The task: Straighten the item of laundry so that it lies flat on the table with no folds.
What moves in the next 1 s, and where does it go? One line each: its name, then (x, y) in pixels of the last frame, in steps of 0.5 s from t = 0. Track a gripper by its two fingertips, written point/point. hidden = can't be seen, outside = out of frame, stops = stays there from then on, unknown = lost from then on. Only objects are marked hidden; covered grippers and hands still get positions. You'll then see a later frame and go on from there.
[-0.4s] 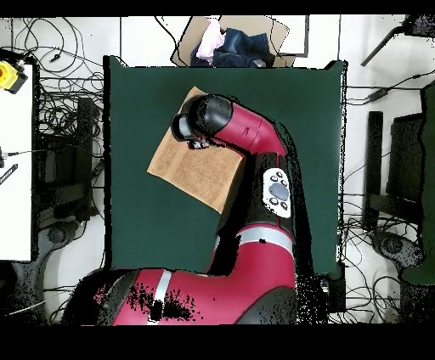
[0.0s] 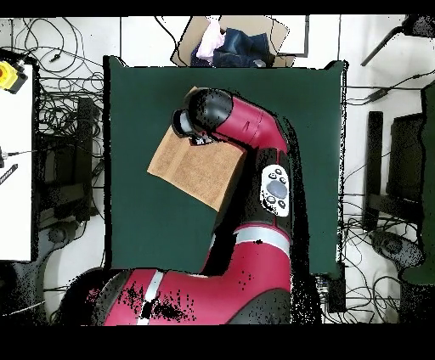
gripper: (197, 133)/(197, 133) (200, 134)/(200, 134) (199, 148)/(199, 148)

